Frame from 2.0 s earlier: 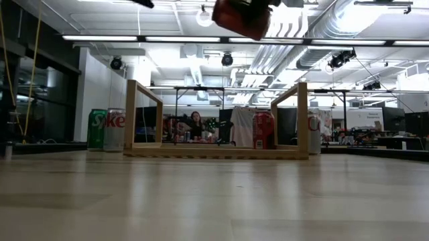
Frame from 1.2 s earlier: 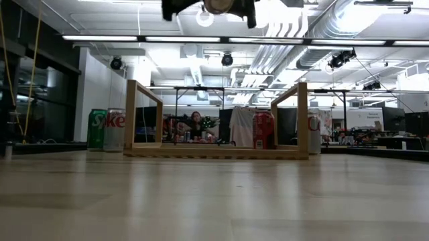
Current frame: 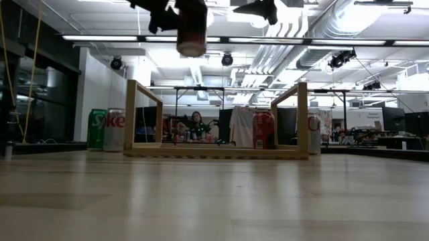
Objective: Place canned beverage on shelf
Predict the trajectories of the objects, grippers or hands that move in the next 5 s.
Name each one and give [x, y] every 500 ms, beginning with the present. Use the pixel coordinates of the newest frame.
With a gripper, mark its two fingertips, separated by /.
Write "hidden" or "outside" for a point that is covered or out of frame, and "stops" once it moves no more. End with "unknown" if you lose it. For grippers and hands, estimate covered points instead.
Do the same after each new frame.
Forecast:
red Coca-Cola can: [192, 31] [211, 45] [219, 49] [219, 47] [219, 46] [219, 46] [221, 45] [224, 42] [225, 41] [237, 47] [254, 70]
robot's left gripper: [196, 27]/[206, 14] [222, 42]/[234, 36] [224, 44]/[236, 40] [223, 43]/[235, 39] [222, 44]/[234, 40] [223, 42]/[235, 39] [226, 37]/[238, 32] [227, 37]/[239, 32] [232, 34]/[243, 28] [224, 47]/[235, 41] [186, 35]/[196, 20]
robot's right gripper: outside/[231, 11] [216, 2]/[231, 28] [217, 14]/[234, 36] [223, 13]/[242, 31] [216, 19]/[234, 39] [215, 6]/[234, 30] [217, 17]/[237, 36] [214, 23]/[234, 42] [216, 26]/[231, 41] [228, 30]/[243, 43] [244, 54]/[258, 60]

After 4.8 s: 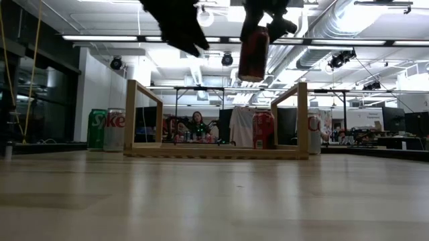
red Coca-Cola can: [254, 54] [255, 94] [257, 116] [258, 122] [258, 127] [259, 131] stops
robot's left gripper: [197, 55]/[206, 48] [156, 22]/outside [147, 17]/outside [147, 17]/outside [147, 17]/outside [147, 17]/outside [147, 17]/outside [148, 16]/outside [148, 16]/outside [150, 19]/outside [151, 21]/outside
robot's right gripper: [243, 43]/[257, 51] [244, 87]/[257, 89] [239, 103]/[254, 104] [245, 103]/[247, 104] [252, 120]/[253, 120] [254, 123]/[254, 122] [257, 123]/[258, 122] [239, 97]/[243, 99] [238, 98]/[238, 98] [238, 114]/[238, 114] [243, 124]/[243, 124]

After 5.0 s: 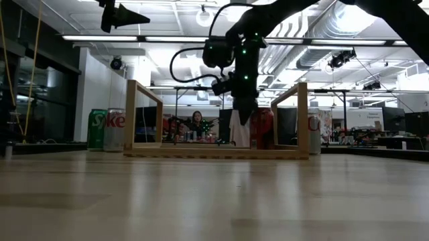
robot's right gripper: [243, 124]/[243, 124] [251, 124]/[251, 124] [248, 122]/[248, 122] [265, 128]/[265, 128] [272, 125]/[272, 125] [273, 125]/[273, 125] [273, 124]/[273, 124] [273, 125]/[273, 125] [279, 125]/[279, 125] [268, 130]/[268, 130] [245, 119]/[245, 119]

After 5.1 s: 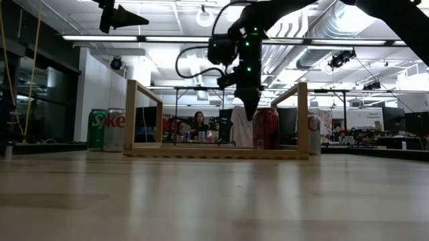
robot's left gripper: [150, 22]/outside [150, 23]/outside [149, 14]/outside outside outside stops
robot's right gripper: [250, 120]/[250, 120] [251, 120]/[251, 120] [236, 54]/[236, 54] outside outside outside outside outside outside outside outside

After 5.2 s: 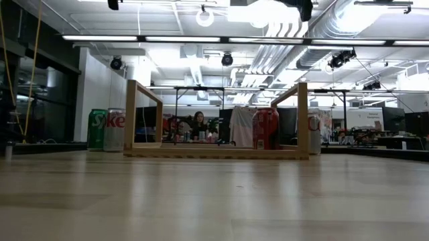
red Coca-Cola can: hidden hidden hidden hidden hidden hidden [353, 52] [241, 14] [216, 15] [208, 11] [206, 14]
robot's left gripper: outside outside outside outside outside outside outside [191, 0]/outside [208, 30]/outside [211, 33]/[209, 5] [208, 37]/[205, 11]
robot's right gripper: outside outside/[293, 0] outside outside outside outside [320, 21]/[333, 41] outside/[245, 15] outside/[226, 22] outside/[220, 18] outside/[220, 16]

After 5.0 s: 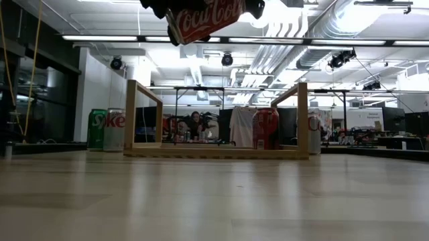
red Coca-Cola can: [206, 14] [208, 15] [203, 10] [192, 0] [193, 0] [212, 23] [237, 52] [261, 80] [266, 100] [270, 119] [272, 129]
robot's left gripper: [208, 37]/[205, 11] [211, 39]/[210, 15] [205, 34]/[205, 13] [200, 9]/outside outside outside [180, 5]/outside outside stops
robot's right gripper: outside/[220, 16] outside/[222, 17] outside/[223, 9] outside outside outside [249, 13]/[249, 29] [257, 73]/[267, 78] [262, 100]/[270, 102] [273, 111]/[268, 110] [272, 120]/[268, 119]

